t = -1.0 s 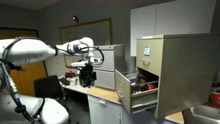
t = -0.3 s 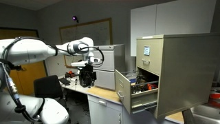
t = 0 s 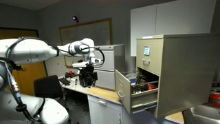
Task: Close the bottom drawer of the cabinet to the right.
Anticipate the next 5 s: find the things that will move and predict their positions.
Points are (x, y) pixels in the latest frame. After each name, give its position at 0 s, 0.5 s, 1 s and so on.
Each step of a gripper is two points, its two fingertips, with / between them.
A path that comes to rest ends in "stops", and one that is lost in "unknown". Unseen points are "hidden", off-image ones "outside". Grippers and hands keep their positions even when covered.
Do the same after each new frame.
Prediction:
beige filing cabinet drawer: (135, 91) (135, 91) (135, 91) (136, 91) (137, 91) (140, 89) (143, 88) (146, 87) stops
gripper: (94, 86)/(86, 85) (102, 85)/(96, 85) (108, 82)/(106, 83) (114, 79)/(114, 79) (120, 76)/(120, 77) (127, 75)/(127, 75) (138, 74)/(138, 74) (149, 73)/(149, 73) (157, 71)/(157, 71) (154, 73)/(154, 73) (146, 70)/(146, 70)

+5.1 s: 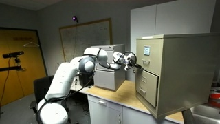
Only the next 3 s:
gripper: (144, 69)/(144, 69) (142, 68)/(142, 68) (135, 69)/(135, 69) (124, 83)/(124, 82) (135, 90)/(135, 90) (142, 85)/(142, 84) (144, 84)/(144, 84)

